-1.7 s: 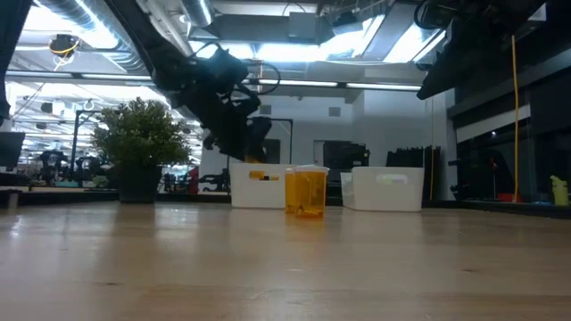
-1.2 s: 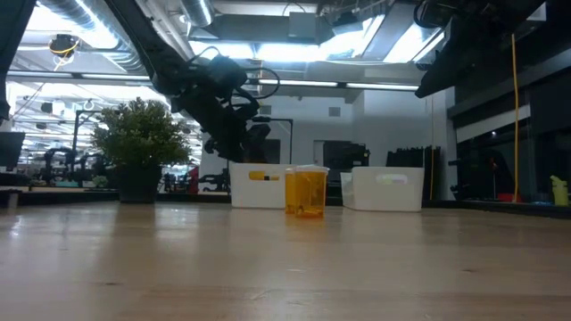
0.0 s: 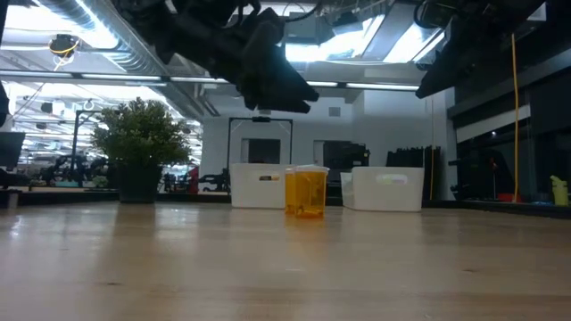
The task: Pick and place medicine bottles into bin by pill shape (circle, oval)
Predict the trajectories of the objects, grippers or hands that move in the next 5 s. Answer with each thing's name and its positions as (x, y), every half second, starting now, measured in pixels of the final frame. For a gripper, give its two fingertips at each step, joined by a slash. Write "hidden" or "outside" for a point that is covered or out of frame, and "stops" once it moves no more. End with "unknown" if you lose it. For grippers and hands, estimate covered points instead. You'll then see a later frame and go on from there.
robot's left gripper: (308, 109)/(316, 100) (314, 85)/(325, 72) (307, 77)/(320, 70) (255, 41)/(265, 34) (213, 89)/(218, 81) (185, 72)/(181, 55) (173, 73)/(166, 54) stops
robot's right gripper: (425, 85)/(419, 97) (400, 69)/(399, 81) (396, 77)/(394, 88) (385, 101)/(385, 109) (378, 109)/(378, 117) (378, 109)/(379, 117) (377, 108)/(378, 116) (378, 108)/(378, 116) (375, 105)/(373, 111) (355, 98)/(357, 107) (329, 151)/(336, 154)

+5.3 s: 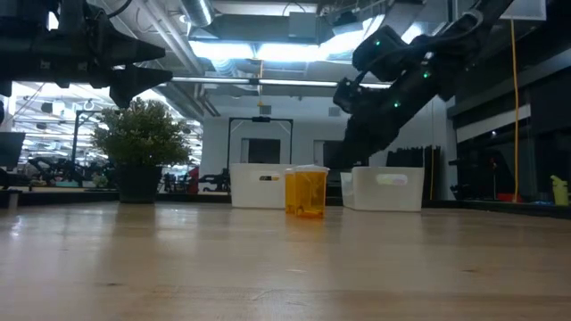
orange medicine bottle: (298, 191) (292, 192) (290, 192) (281, 171) (273, 150) (274, 158) (278, 173) (282, 188) stops
robot's right gripper: (328, 169)/(329, 171) (300, 179)/(301, 179) (290, 177)/(292, 177) (287, 176)/(290, 176) (279, 158)/(282, 160) (278, 133)/(284, 133) (286, 168)/(292, 167) (284, 168)/(292, 168) (277, 145)/(285, 147) (328, 142)/(321, 148) (325, 181)/(315, 182)

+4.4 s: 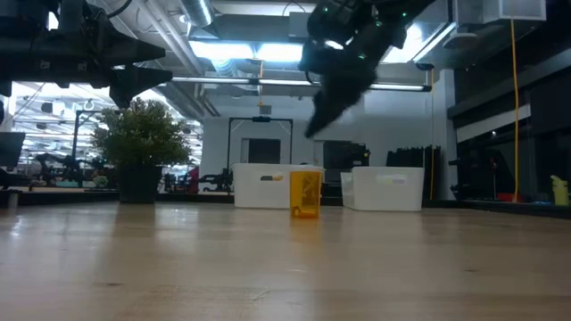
orange medicine bottle: (305, 192) (305, 192) (304, 192) (303, 192) (289, 164) (269, 106) (269, 142) (271, 167) (268, 177) (267, 182) (268, 183)
robot's right gripper: (308, 128)/(305, 135) (330, 180)/(321, 181) (310, 173)/(302, 174) (297, 175)/(291, 175) (295, 172)/(292, 173) (264, 84)/(268, 86) (266, 138)/(270, 140) (267, 161)/(271, 163) (267, 162)/(272, 165) (270, 118)/(278, 128) (319, 37)/(318, 60)

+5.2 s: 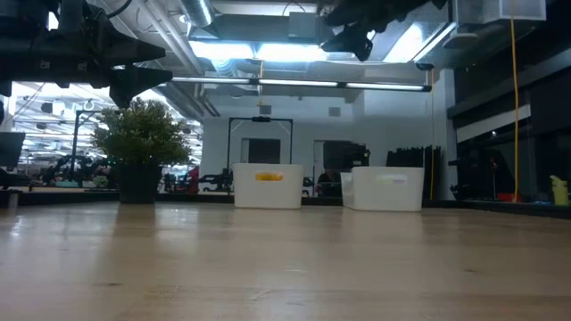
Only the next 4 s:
robot's right gripper: (326, 25)/(323, 51) (399, 19)/(379, 50) outside/(448, 23) (501, 21)/(460, 48) (496, 51)/(457, 74) stops

